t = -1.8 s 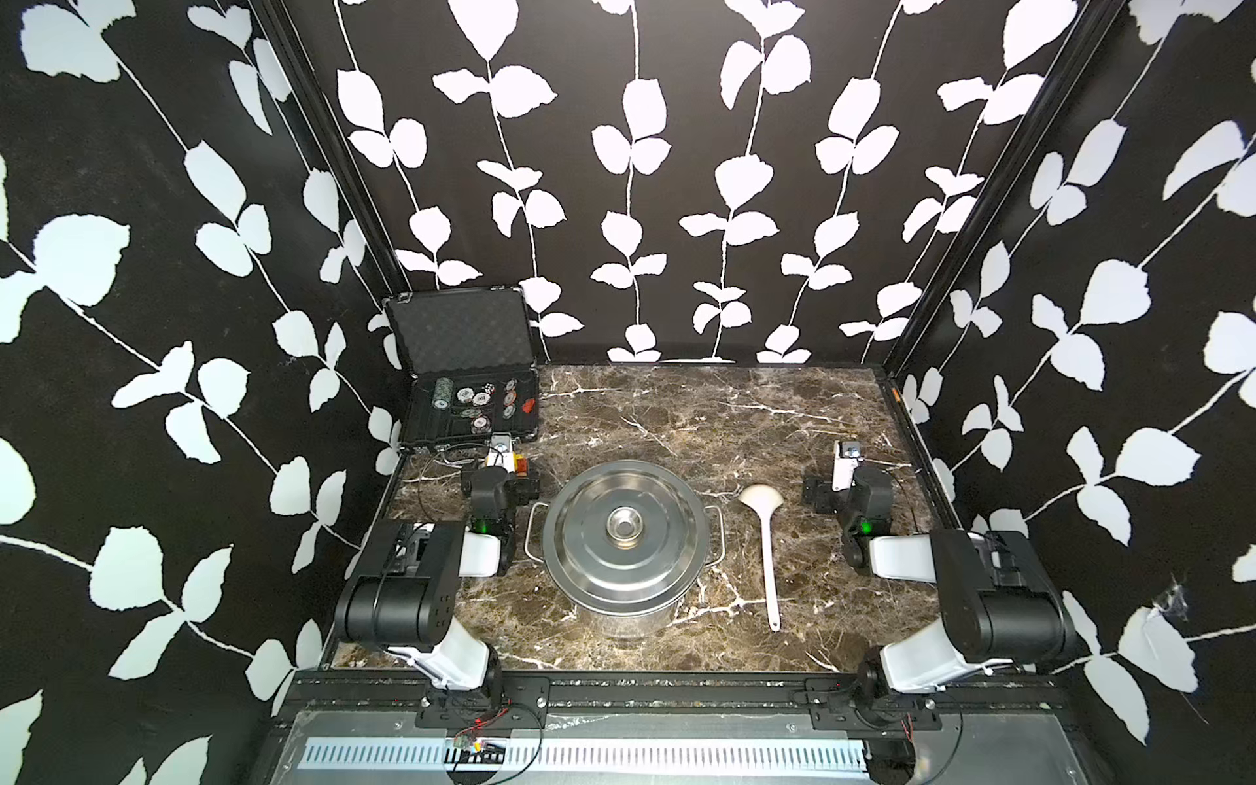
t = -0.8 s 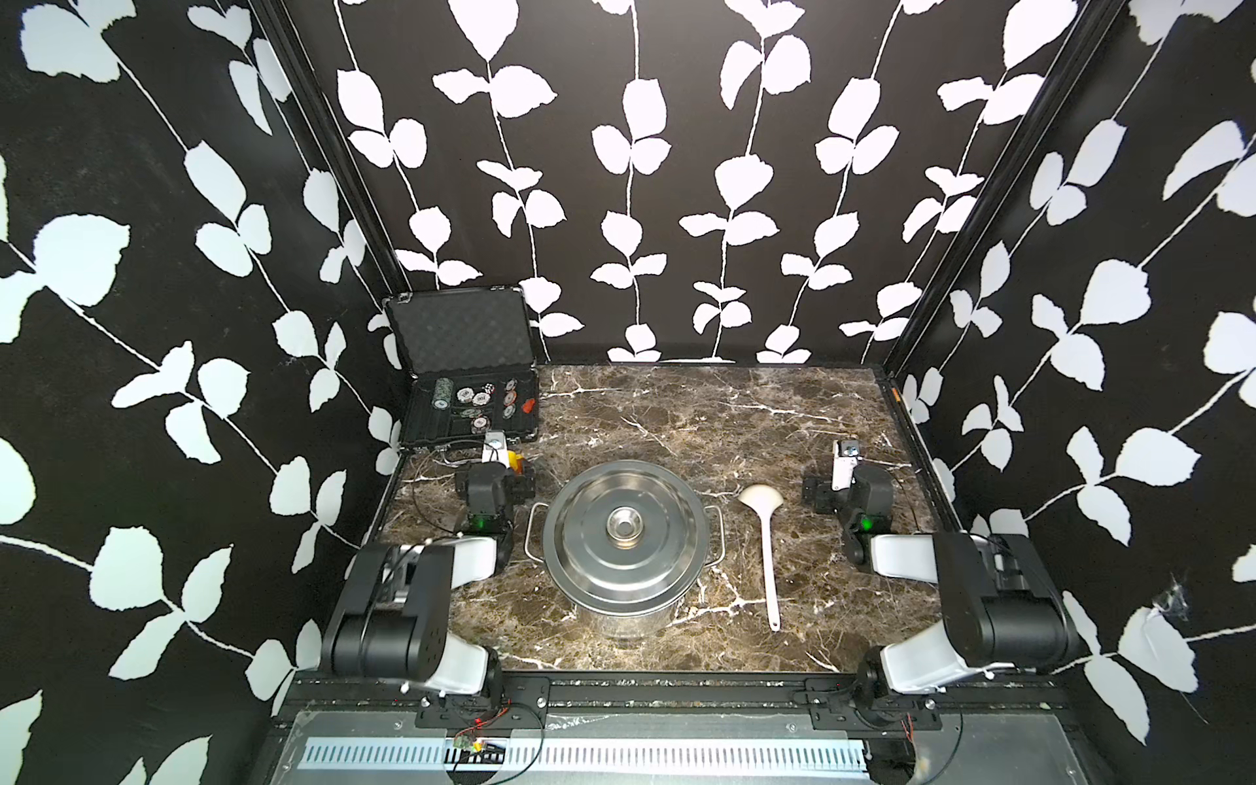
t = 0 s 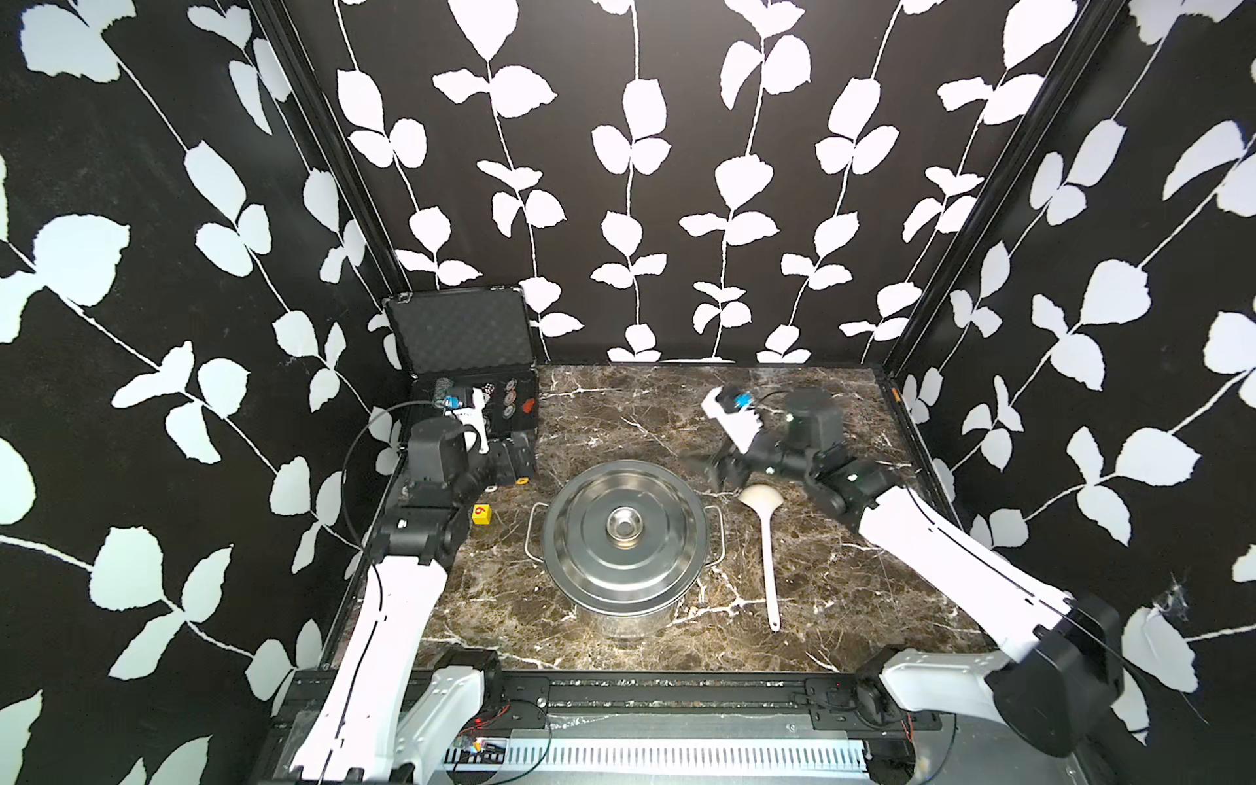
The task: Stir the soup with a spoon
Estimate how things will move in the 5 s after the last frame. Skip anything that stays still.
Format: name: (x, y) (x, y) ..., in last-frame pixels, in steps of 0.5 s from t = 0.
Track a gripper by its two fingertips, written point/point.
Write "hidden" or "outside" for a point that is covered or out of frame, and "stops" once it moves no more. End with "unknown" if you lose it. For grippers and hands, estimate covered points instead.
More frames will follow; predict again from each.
robot's left gripper: (479, 442)/(530, 434) (454, 462)/(510, 452) (449, 466)/(506, 455) (450, 466)/(506, 456) (450, 468)/(506, 457) (449, 469)/(505, 458) (439, 470)/(497, 458) (415, 476)/(477, 461) stops
robot's right gripper: (681, 457)/(704, 422) (619, 539)/(624, 489) (612, 544)/(617, 499) (613, 551)/(617, 510) (618, 547)/(621, 512) (615, 542)/(618, 512) (606, 532)/(610, 504) (599, 520)/(603, 489) (612, 567)/(622, 515) (611, 552)/(626, 502) (608, 553)/(623, 506)

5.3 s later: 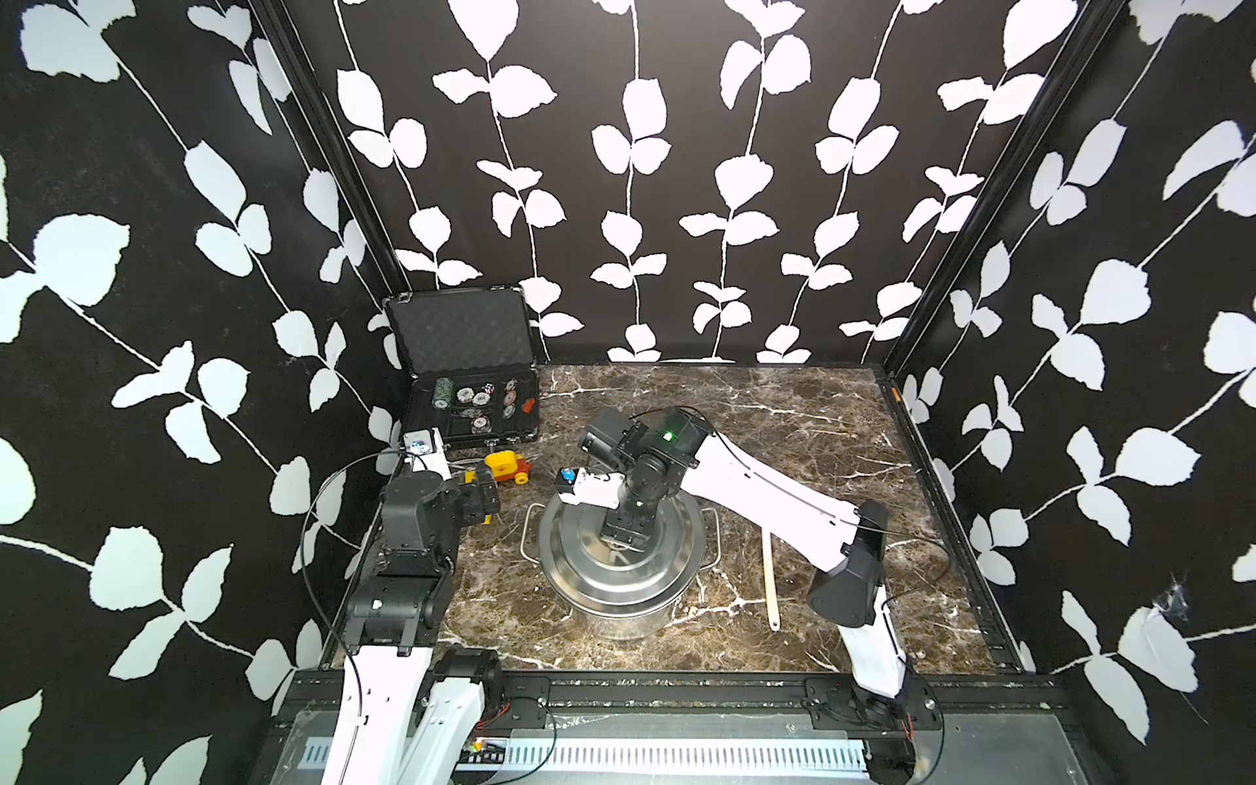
steel pot lid: (622, 538) (622, 538) (616, 529) (640, 451) (830, 426) (863, 491) (852, 500) stops
robot's left gripper: (419, 477)/(481, 465) (417, 477)/(480, 465) (396, 485)/(462, 469) (385, 488)/(452, 471) (407, 475)/(472, 464) (430, 462)/(492, 456) (441, 461)/(502, 456) (446, 460)/(505, 456) (461, 439)/(519, 440) (532, 432)/(577, 459) (590, 448)/(617, 496)
robot's right gripper: (612, 548)/(624, 510) (616, 541)/(625, 514) (608, 529)/(618, 502) (639, 456)/(656, 433) (813, 422)/(841, 420) (848, 477)/(873, 485) (839, 488)/(862, 496) (833, 486)/(867, 496) (775, 509)/(805, 511) (751, 559)/(765, 563) (749, 545)/(752, 545)

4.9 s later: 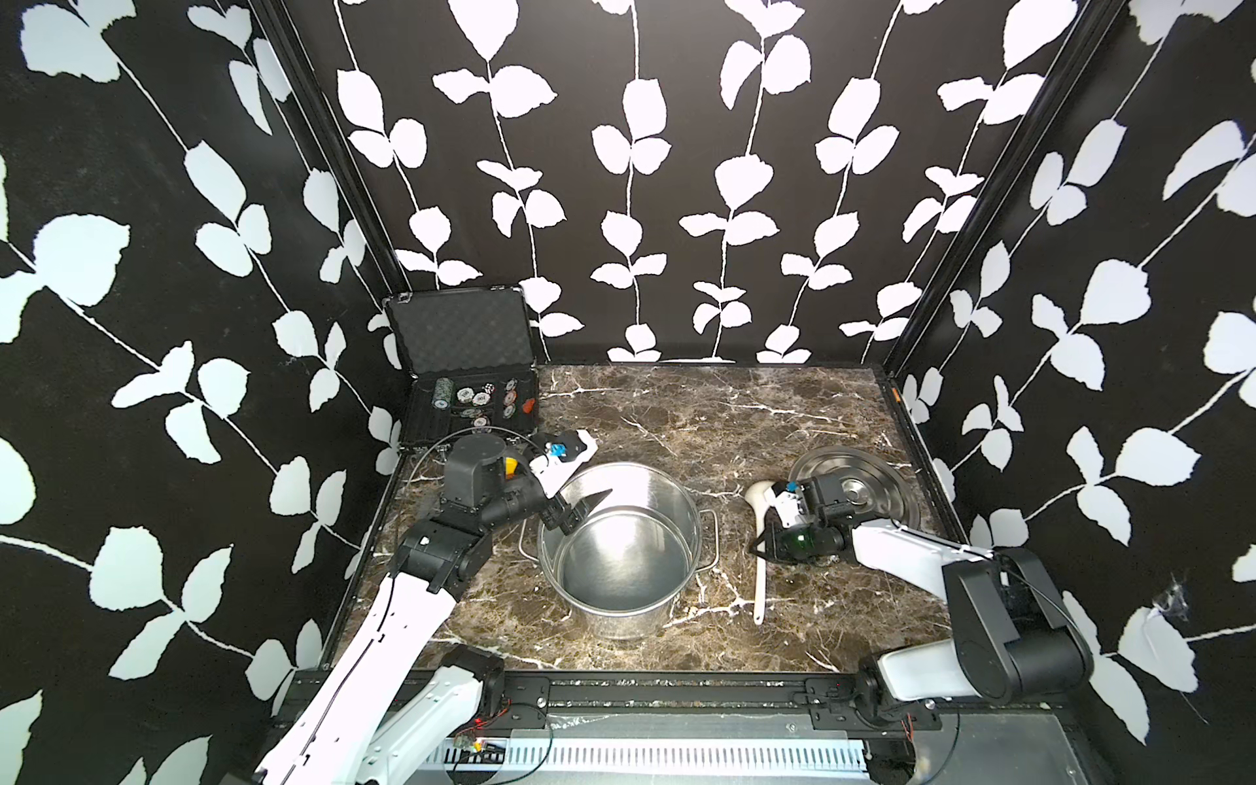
white ladle spoon: (761, 540) (758, 505) (742, 478) (733, 467) (721, 467) (675, 472) (595, 498) (585, 525) (604, 516) (647, 511) (659, 545)
robot's left gripper: (581, 445)/(611, 490) (654, 481)/(659, 538) (741, 504)/(729, 545) (755, 518)/(750, 530) (756, 505)/(756, 508) (694, 454)/(695, 457) (627, 477)/(629, 480) (604, 492)/(607, 494) (616, 457)/(618, 458) (674, 450)/(676, 452) (703, 495)/(705, 498)
robot's right gripper: (750, 549)/(753, 550) (744, 506)/(746, 507) (728, 478)/(729, 479) (717, 475)/(718, 476) (716, 474)/(721, 481) (738, 486)/(753, 470) (736, 477)/(770, 473) stops

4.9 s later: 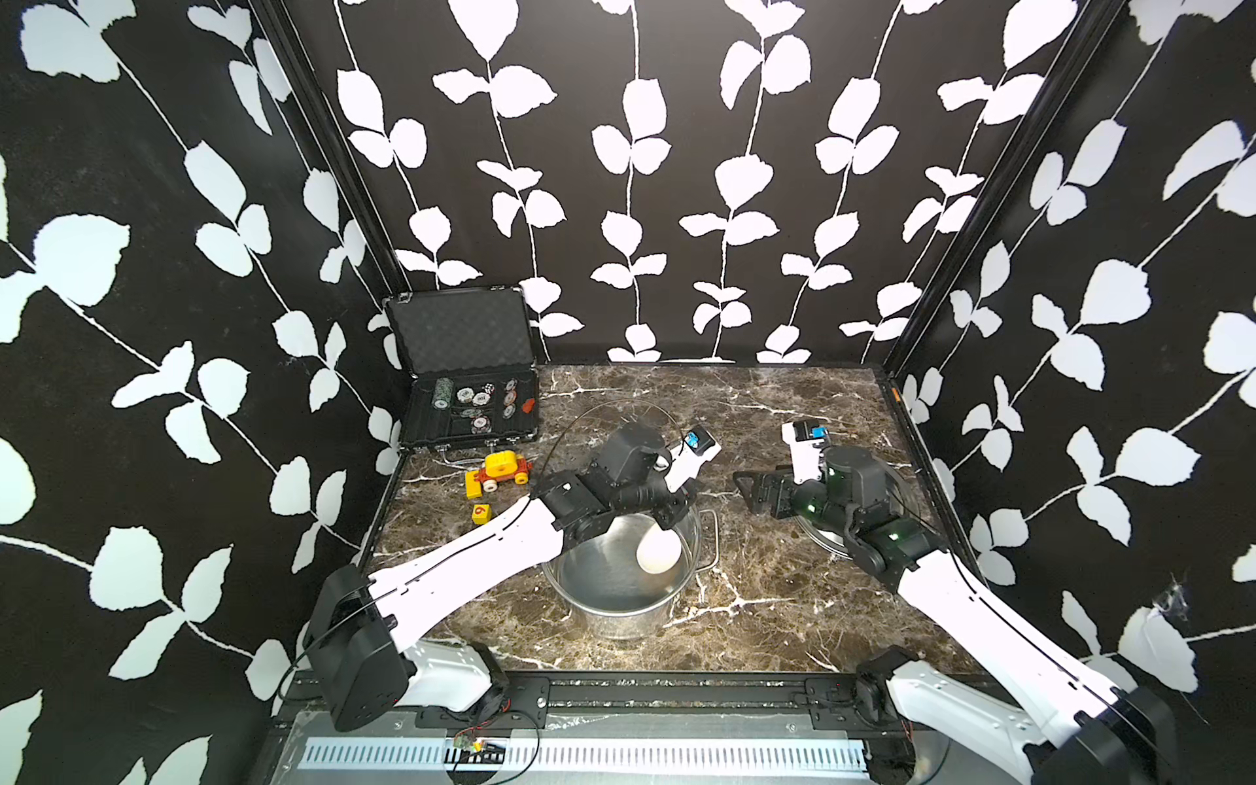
white ladle spoon: (663, 536) (640, 583) (596, 576) (575, 553) (602, 507) (656, 516) (657, 567) (612, 583) (585, 561) (609, 525) (657, 516)
robot's left gripper: (701, 483)/(703, 486) (685, 538)/(686, 540) (624, 519)/(626, 522) (587, 490)/(590, 492) (617, 441)/(619, 442) (688, 452)/(690, 454) (709, 524)/(711, 527) (647, 541)/(649, 544) (601, 501)/(604, 503) (619, 448)/(621, 449) (686, 458)/(688, 459)

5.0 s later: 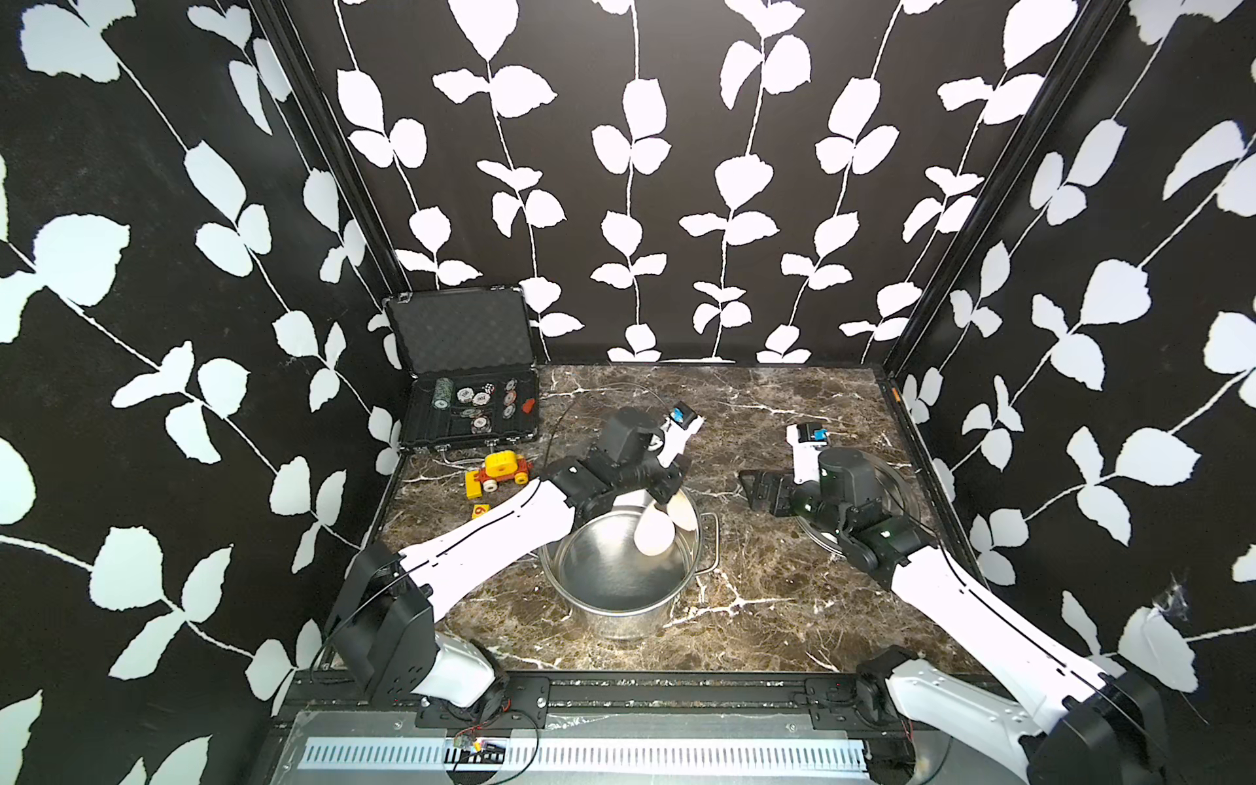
white ladle spoon: (657, 516) (664, 560) (633, 582) (586, 570) (583, 534) (629, 513) (663, 541) (644, 584) (598, 576) (587, 537) (643, 523)
robot's left gripper: (686, 458)/(688, 459) (712, 514)/(714, 517) (667, 542)/(669, 545) (594, 516)/(596, 517) (582, 472)/(585, 473) (642, 444)/(645, 445) (706, 487)/(708, 489) (687, 550)/(689, 552) (619, 518)/(621, 520) (596, 474)/(599, 475) (658, 450)/(660, 451)

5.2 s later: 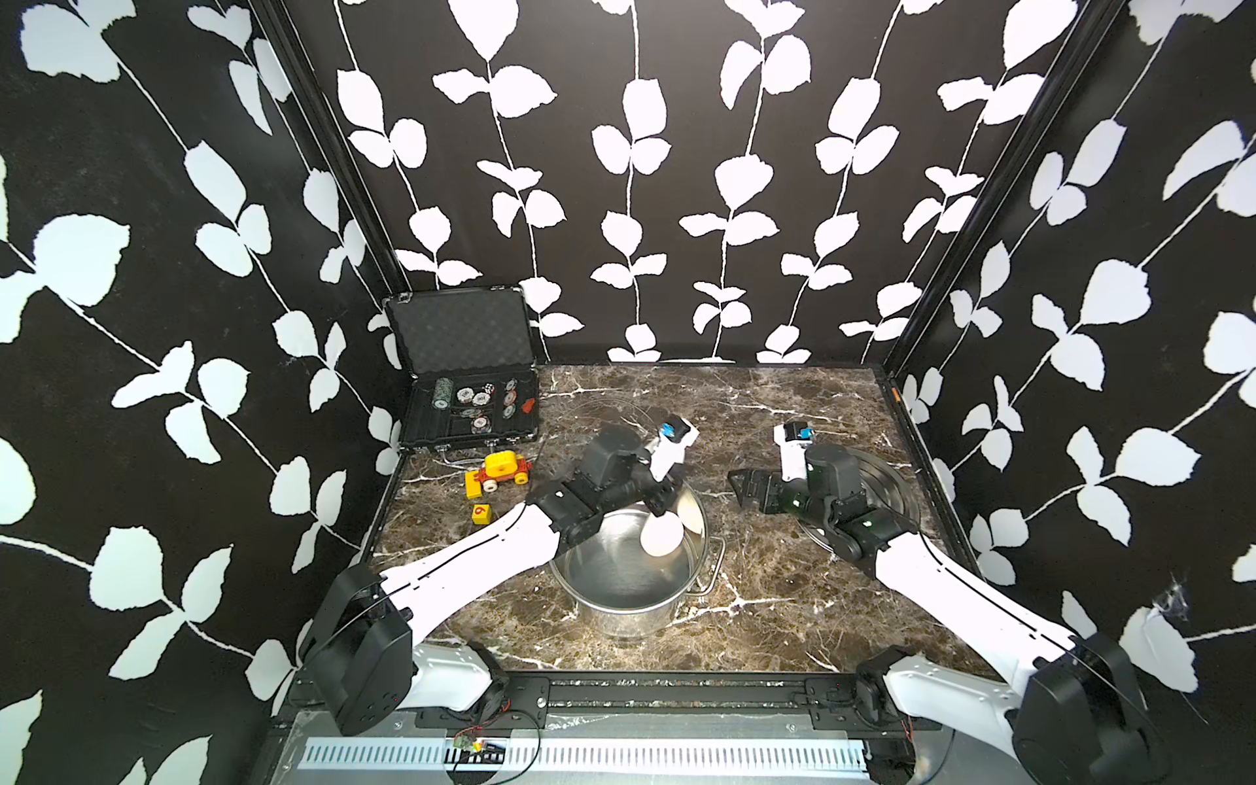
white ladle spoon: (661, 518) (661, 570) (623, 585) (585, 569) (597, 541) (624, 508) (667, 536) (657, 579) (610, 585) (585, 555) (614, 520)
robot's left gripper: (689, 464)/(691, 466) (713, 539)/(714, 542) (662, 550)/(664, 553) (596, 508)/(599, 510) (581, 477)/(584, 478) (636, 447)/(638, 449) (699, 480)/(701, 482) (702, 539)/(704, 542) (638, 536)/(640, 538) (597, 489)/(599, 490) (635, 462)/(637, 464)

